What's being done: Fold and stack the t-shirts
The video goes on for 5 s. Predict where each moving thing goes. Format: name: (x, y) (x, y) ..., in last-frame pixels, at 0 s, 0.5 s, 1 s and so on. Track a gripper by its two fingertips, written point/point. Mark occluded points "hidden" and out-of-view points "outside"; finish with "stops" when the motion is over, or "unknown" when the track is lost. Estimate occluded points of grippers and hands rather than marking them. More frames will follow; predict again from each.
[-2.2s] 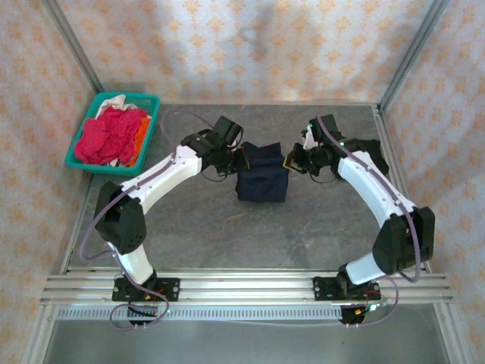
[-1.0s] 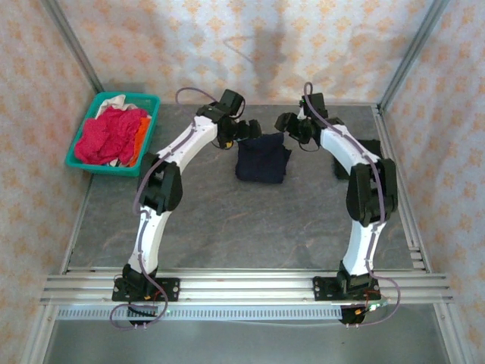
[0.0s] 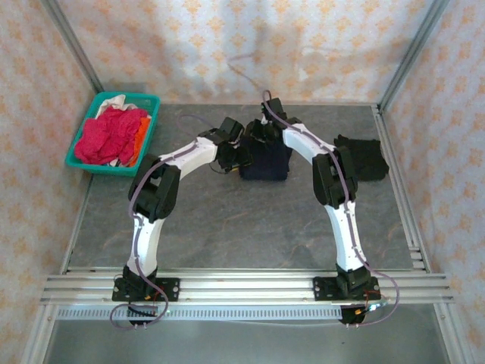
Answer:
navy blue t-shirt: (265, 155) (265, 155) (265, 155) (264, 156) (262, 156) (261, 156) (261, 156) (261, 157) (276, 164) (305, 162) (317, 153)
robot's left gripper: (237, 166)/(248, 162) (236, 168)/(248, 164) (233, 154)/(252, 147) (239, 157)/(255, 151) (241, 159)/(256, 153) (240, 160)/(255, 154) (242, 159)/(252, 155) (242, 162)/(254, 157) (218, 162)/(240, 153) (233, 180)/(257, 175) (256, 174)/(279, 177)
robot's right gripper: (248, 134)/(256, 137) (249, 122)/(262, 129) (277, 137)/(294, 145) (272, 146)/(285, 151) (269, 145)/(270, 145) (271, 144)/(286, 153) (268, 152)/(277, 159) (266, 155)/(266, 155) (285, 161)/(286, 162) (312, 155)/(313, 156) (322, 146)/(323, 147)

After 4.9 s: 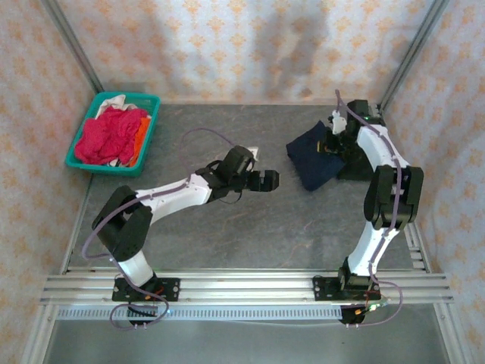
navy blue t-shirt: (315, 155) (323, 141) (349, 140) (352, 149) (356, 154) (356, 154) (356, 154) (358, 154) stops
robot's left gripper: (253, 178)/(276, 179) (258, 166)/(280, 175) (257, 165)/(279, 175) (252, 167)/(274, 177) (251, 166)/(274, 176) (251, 166)/(273, 176) (246, 170)/(269, 180) (245, 171)/(267, 180) stops
robot's right gripper: (320, 150)/(322, 150) (328, 134)/(330, 134) (353, 132)/(355, 133) (356, 143)/(357, 144) (359, 147)/(381, 153) (356, 130)/(381, 135) (330, 146)/(353, 146) (332, 150)/(356, 146) (331, 153)/(350, 149) (342, 152)/(343, 152) (353, 147)/(354, 146)

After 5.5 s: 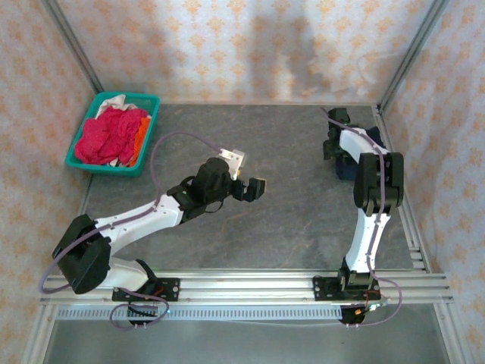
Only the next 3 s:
robot's left gripper: (240, 171)/(263, 181) (240, 171)/(263, 181) (237, 170)/(260, 179) (176, 157)/(204, 158) (145, 182)/(173, 182) (149, 172)/(175, 171) (149, 171)/(175, 170)
robot's right gripper: (333, 155)/(354, 152) (373, 145)/(385, 152) (367, 155)/(384, 167) (346, 160)/(371, 172) (337, 176)/(361, 186) (335, 164)/(359, 173) (335, 163)/(359, 172)

